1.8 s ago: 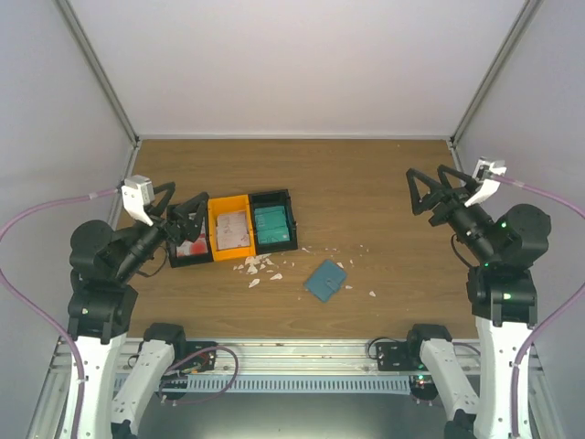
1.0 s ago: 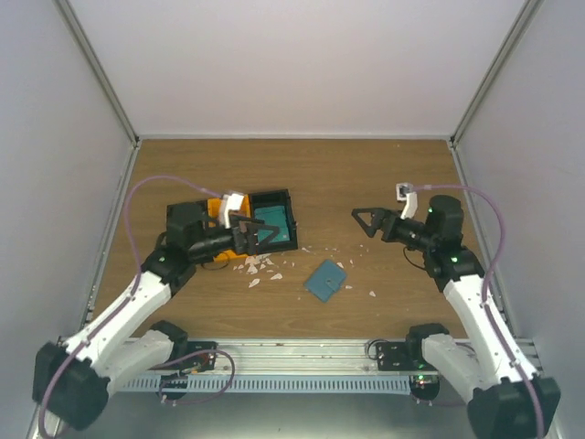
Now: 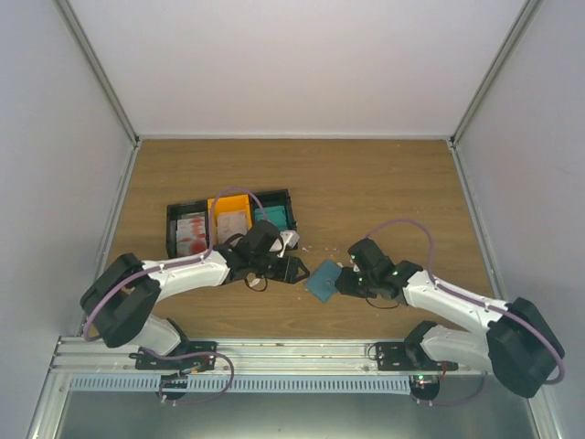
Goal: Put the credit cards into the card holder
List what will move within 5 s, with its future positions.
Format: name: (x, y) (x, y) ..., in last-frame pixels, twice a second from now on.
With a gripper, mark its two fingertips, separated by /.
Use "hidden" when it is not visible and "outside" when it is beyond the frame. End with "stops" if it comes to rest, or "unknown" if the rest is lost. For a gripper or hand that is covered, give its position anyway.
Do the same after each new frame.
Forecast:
blue card holder: (325, 280) (324, 279) (321, 278) (321, 277) (320, 271) (313, 272) (314, 268) (314, 266) (314, 267) (313, 272) (311, 272)
robot's left gripper: (295, 272)/(309, 275) (298, 273)/(310, 274) (302, 279)/(314, 279) (312, 280)/(313, 280) (313, 272)/(315, 272) (307, 273)/(308, 273) (305, 268)/(307, 269) (305, 268)/(307, 269) (304, 269)/(306, 270) (293, 267)/(311, 269) (291, 265)/(312, 267)
robot's right gripper: (336, 284)/(343, 286) (337, 282)/(343, 283) (333, 278)/(339, 279) (329, 278)/(337, 278) (315, 264)/(333, 264) (316, 269)/(332, 269) (335, 271)/(345, 272) (322, 267)/(337, 268) (325, 273)/(326, 273) (331, 274)/(333, 274) (323, 264)/(324, 265)

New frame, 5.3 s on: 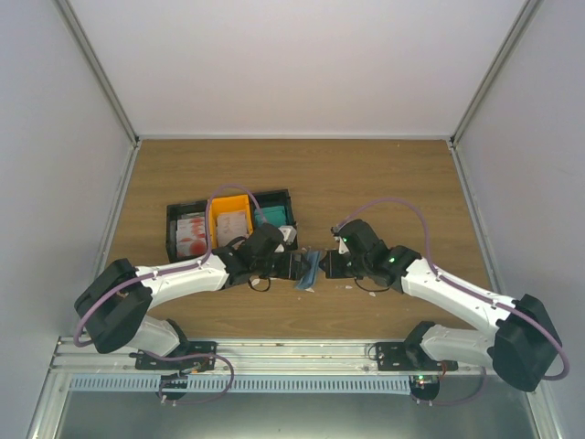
blue card holder: (309, 270) (309, 269) (314, 272) (320, 277) (327, 282) stops
robot's left gripper: (290, 264)/(310, 266) (291, 267)/(305, 269) (295, 272)/(297, 272) (303, 278)/(305, 278) (312, 281)/(313, 281) (308, 285)/(309, 285) stops
robot's right gripper: (321, 264)/(322, 264) (323, 263)/(324, 263) (342, 267)/(344, 267) (338, 261)/(356, 261) (332, 276)/(343, 277) (332, 283)/(346, 285) (328, 283)/(342, 285) (321, 281)/(333, 285) (321, 273)/(331, 278) (321, 277)/(331, 283) (314, 272)/(324, 277)

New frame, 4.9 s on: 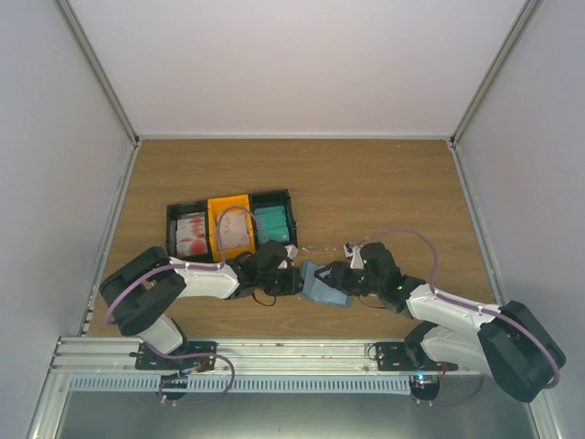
robot's left gripper: (305, 286)/(306, 286) (304, 287)/(306, 287) (304, 287)/(306, 287) (304, 287)/(306, 287) (293, 282)/(301, 281) (282, 266)/(293, 266) (264, 252)/(277, 250) (257, 250)/(272, 249) (256, 256)/(271, 257) stops
robot's right gripper: (315, 273)/(325, 278) (318, 265)/(328, 269) (331, 279)/(342, 283) (324, 282)/(335, 286) (323, 278)/(333, 281) (313, 269)/(325, 269) (306, 281)/(325, 278) (302, 280)/(324, 279) (309, 290)/(329, 295) (315, 287)/(336, 293) (319, 282)/(338, 282)

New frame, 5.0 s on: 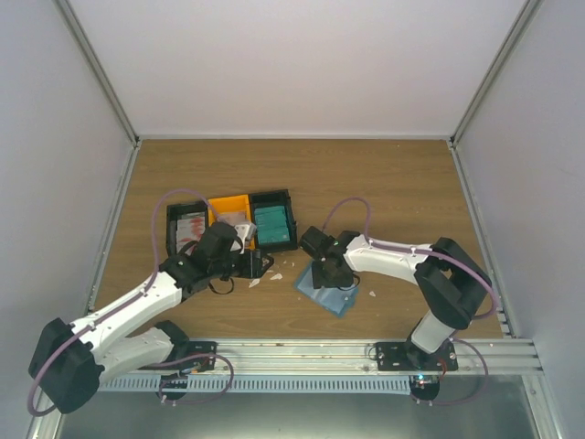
robot's left gripper: (258, 260)/(273, 261) (283, 268)/(294, 269) (293, 233)/(306, 235) (286, 221)/(293, 223) (277, 213)/(282, 216) (275, 218)/(283, 222) (279, 213)/(288, 218) (281, 215)/(290, 221) (283, 219)/(290, 224) (292, 220)/(296, 224) (288, 221)/(297, 228)
robot's right gripper: (319, 282)/(338, 281) (324, 266)/(344, 266) (336, 255)/(355, 257) (315, 249)/(332, 248) (294, 242)/(309, 240) (297, 233)/(309, 232) (301, 227)/(312, 227) (304, 235)/(315, 235) (300, 233)/(312, 233) stops

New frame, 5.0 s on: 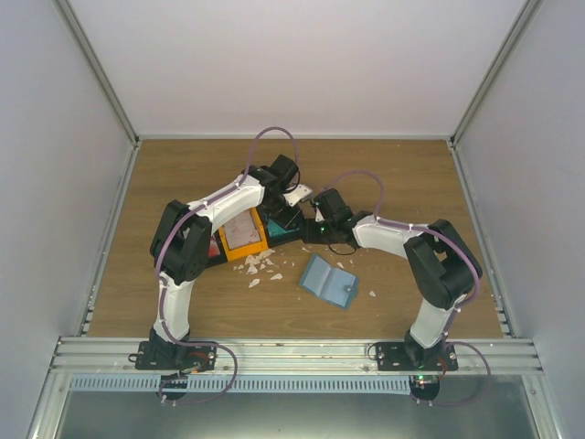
teal credit card: (282, 221) (282, 221) (282, 221) (282, 221) (282, 221) (282, 221) (283, 217) (295, 208) (302, 209) (306, 216) (322, 238)
robot's left gripper: (289, 222)/(298, 228) (284, 222)/(293, 229) (280, 219)/(292, 228) (283, 220)/(288, 224) (285, 223)/(289, 225) (285, 230)/(288, 232) (286, 214)/(287, 215) (290, 198)/(291, 198) (297, 208)/(297, 208) (297, 215)/(299, 211) (288, 242)/(300, 240)
robot's right gripper: (300, 233)/(310, 234) (300, 234)/(311, 235) (300, 234)/(311, 234) (300, 234)/(311, 235) (300, 234)/(311, 235) (300, 234)/(311, 235) (301, 219)/(314, 220) (305, 205)/(315, 204) (309, 214)/(313, 215) (310, 220)/(310, 220) (331, 246)/(332, 246)

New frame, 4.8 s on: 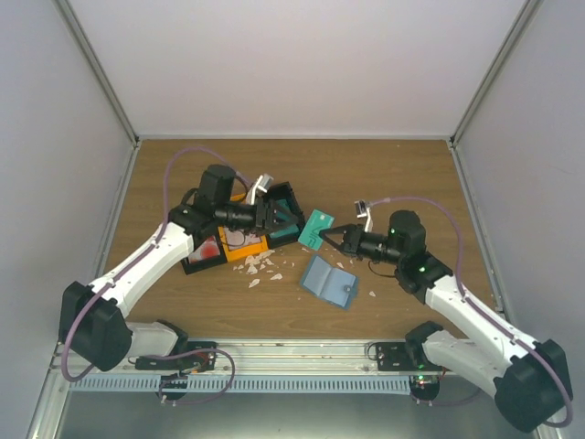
teal credit card: (315, 230) (335, 255) (341, 266) (329, 259) (317, 252) (310, 246) (309, 244) (304, 239) (308, 237) (319, 235) (324, 241)
teal credit card: hidden hidden hidden hidden (311, 248) (310, 246) (309, 244) (303, 238) (299, 234) (297, 234) (295, 237)
robot's left gripper: (288, 225)/(297, 220) (302, 267)/(314, 269) (307, 271)/(320, 275) (309, 254)/(322, 257) (314, 251)/(314, 252) (310, 248)/(310, 248) (309, 247)/(309, 247) (305, 242)/(305, 242) (307, 240)/(307, 240) (304, 237)/(305, 238) (301, 240)/(302, 240)
robot's right gripper: (320, 234)/(321, 234) (347, 264)/(347, 265) (339, 267)/(340, 268) (324, 259)/(325, 259) (322, 256)/(325, 257) (321, 252)/(325, 252) (320, 251)/(322, 249) (312, 246)/(313, 245) (308, 242)/(308, 242) (318, 242)/(318, 242) (321, 246)/(321, 246)

